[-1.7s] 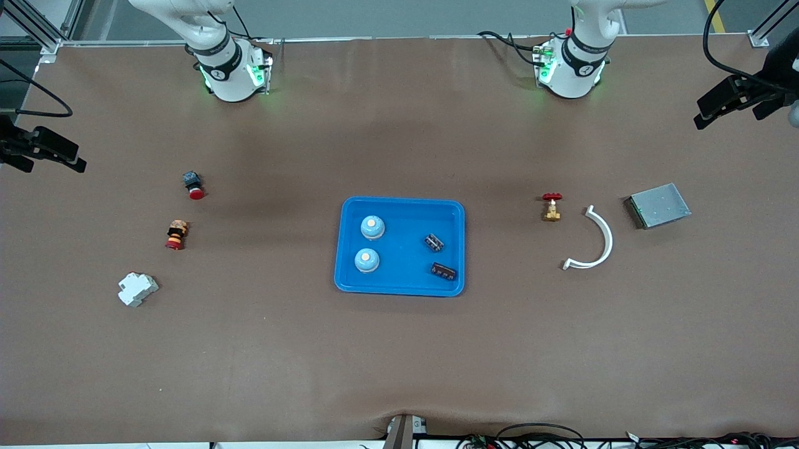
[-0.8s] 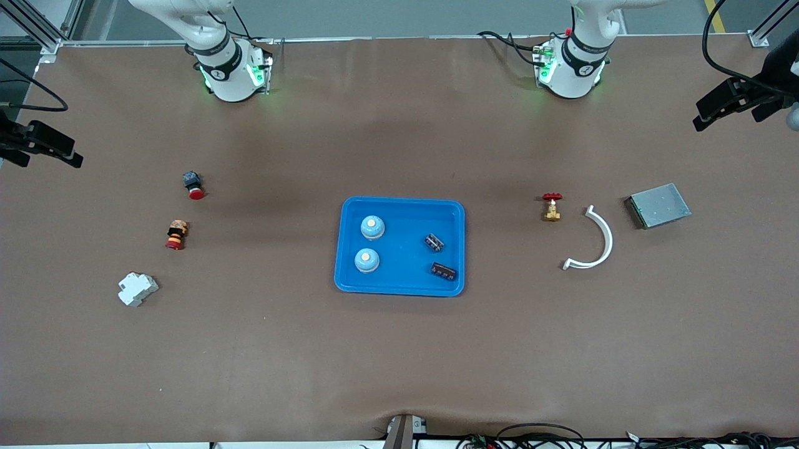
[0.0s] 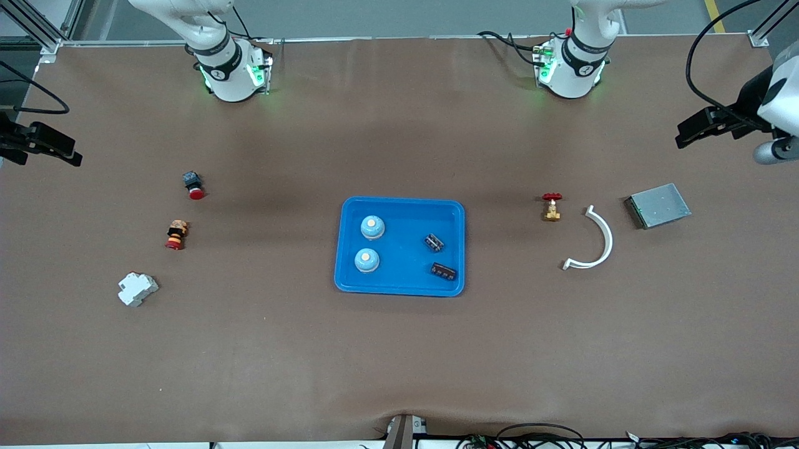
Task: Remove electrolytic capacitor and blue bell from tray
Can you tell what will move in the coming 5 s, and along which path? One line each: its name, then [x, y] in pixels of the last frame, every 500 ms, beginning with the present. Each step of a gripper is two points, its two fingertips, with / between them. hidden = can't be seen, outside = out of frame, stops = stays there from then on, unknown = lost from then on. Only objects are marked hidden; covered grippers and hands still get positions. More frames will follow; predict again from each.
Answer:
robot's left gripper: [680, 144]/[730, 135] [660, 158]/[707, 148] [643, 169]/[689, 160] [638, 173]/[682, 164] [628, 177]/[671, 168] [618, 177]/[661, 168] [620, 178]/[664, 168] [622, 183]/[666, 173] [619, 191]/[659, 179] [608, 194]/[646, 180] [558, 210]/[589, 192]
robot's right gripper: [29, 161]/[80, 162] [30, 161]/[80, 162] [35, 162]/[86, 162] [32, 163]/[83, 164] [30, 166]/[81, 166] [30, 169]/[81, 170] [106, 196]/[149, 200] [159, 206]/[197, 215] [249, 212]/[282, 225] [299, 214]/[329, 229] [333, 219]/[360, 235]

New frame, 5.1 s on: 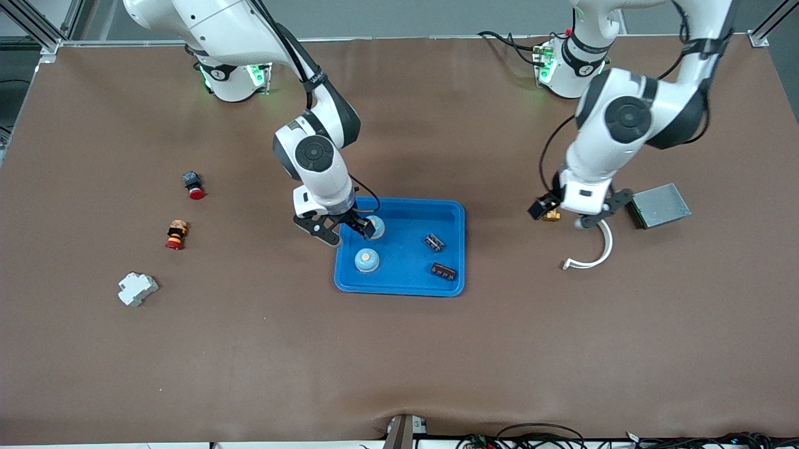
blue bell: [372, 227] [372, 227] [372, 227] [372, 227] [372, 227] [372, 227] [340, 239] [276, 242] [232, 239] [218, 236] [218, 239]
robot's left gripper: [535, 217]/[564, 197] [484, 231]/[504, 210] [442, 247]/[454, 231] [428, 253]/[439, 238] [425, 257]/[435, 242] [425, 256]/[431, 247] [459, 255]/[466, 244] [526, 244]/[535, 234] [582, 231]/[593, 222] [586, 206]/[597, 197] [575, 224]/[585, 215]
robot's right gripper: [338, 221]/[365, 236] [351, 221]/[377, 236] [353, 221]/[379, 237] [358, 220]/[384, 236] [364, 224]/[382, 235] [367, 223]/[386, 234] [340, 229]/[361, 239] [261, 239]/[286, 244] [216, 239]/[240, 240] [211, 237]/[233, 237] [205, 241]/[227, 240]

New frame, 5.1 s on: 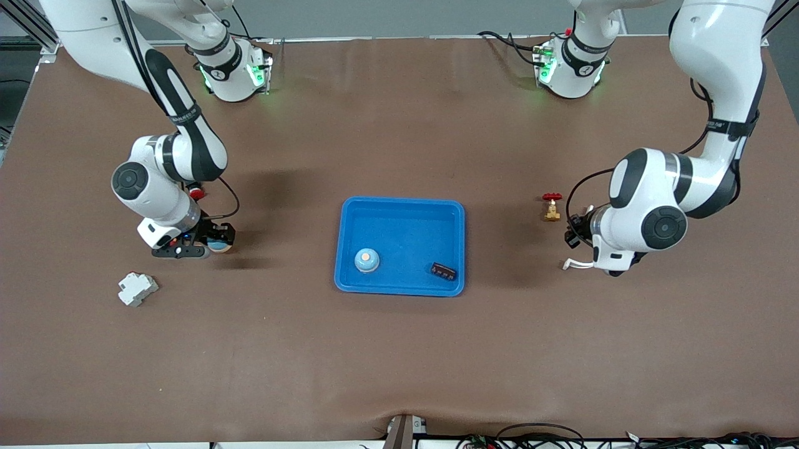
black electrolytic capacitor: [443, 271] [443, 271] [443, 271] [443, 271] [443, 271] [443, 271] [443, 271] [443, 271] [444, 270] [455, 265] [493, 248]
robot's left gripper: [571, 228]/[581, 220] [576, 234]/[585, 226] [576, 238]/[587, 228] [577, 255]/[601, 232] [512, 266]/[526, 234] [469, 279]/[476, 245] [449, 284]/[455, 251] [436, 276]/[442, 247] [441, 274]/[445, 255] [451, 271]/[454, 260] [499, 244]/[503, 232]
robot's right gripper: [208, 242]/[229, 242] [211, 243]/[233, 242] [212, 245]/[234, 244] [206, 245]/[237, 244] [207, 250]/[242, 254] [274, 241]/[308, 250] [323, 245]/[354, 257] [340, 254]/[370, 267] [344, 254]/[373, 267] [350, 257]/[379, 269] [357, 260]/[377, 270]

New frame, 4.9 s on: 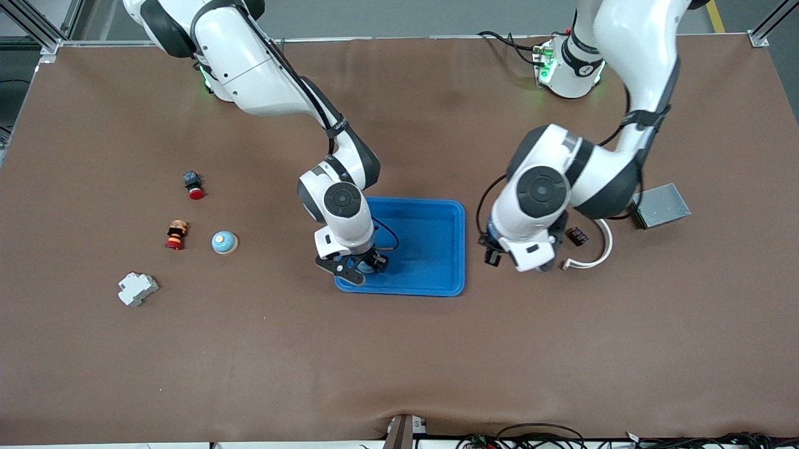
blue bell: [367, 259] [365, 265] [334, 271] [279, 278] [225, 285] [208, 287] [207, 287] [206, 287] [207, 285] stops
robot's left gripper: [491, 249]/[495, 237] [526, 209]/[531, 198] [526, 196]/[531, 186] [523, 211]/[528, 201] [522, 222]/[527, 212] [521, 221]/[526, 211] [514, 222]/[519, 213] [492, 231]/[496, 221] [498, 238]/[502, 228] [527, 243]/[531, 234] [521, 241]/[530, 222]
robot's right gripper: [355, 259]/[377, 270] [360, 261]/[380, 271] [322, 275]/[344, 284] [249, 293]/[273, 297] [201, 293]/[222, 293] stops

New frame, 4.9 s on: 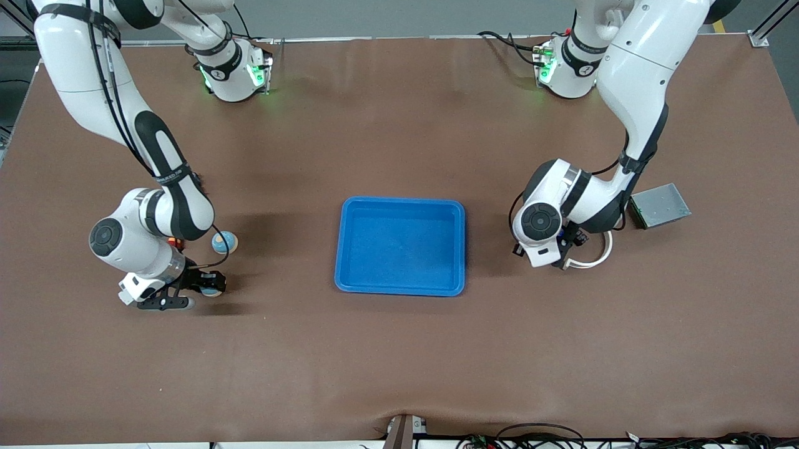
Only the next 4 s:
robot's left gripper: [522, 239]/[529, 223] [522, 247]/[541, 216] [581, 225]/[612, 194] [650, 187]/[694, 162] [693, 154]/[744, 141] [690, 138]/[742, 127] [684, 137]/[736, 126] stops
robot's right gripper: [201, 289]/[222, 288] [196, 289]/[225, 287] [192, 291]/[223, 289] [170, 276]/[203, 273] [107, 251]/[147, 246] [42, 220]/[89, 217] [17, 194]/[67, 192] [6, 185]/[57, 185] [4, 179]/[56, 179]

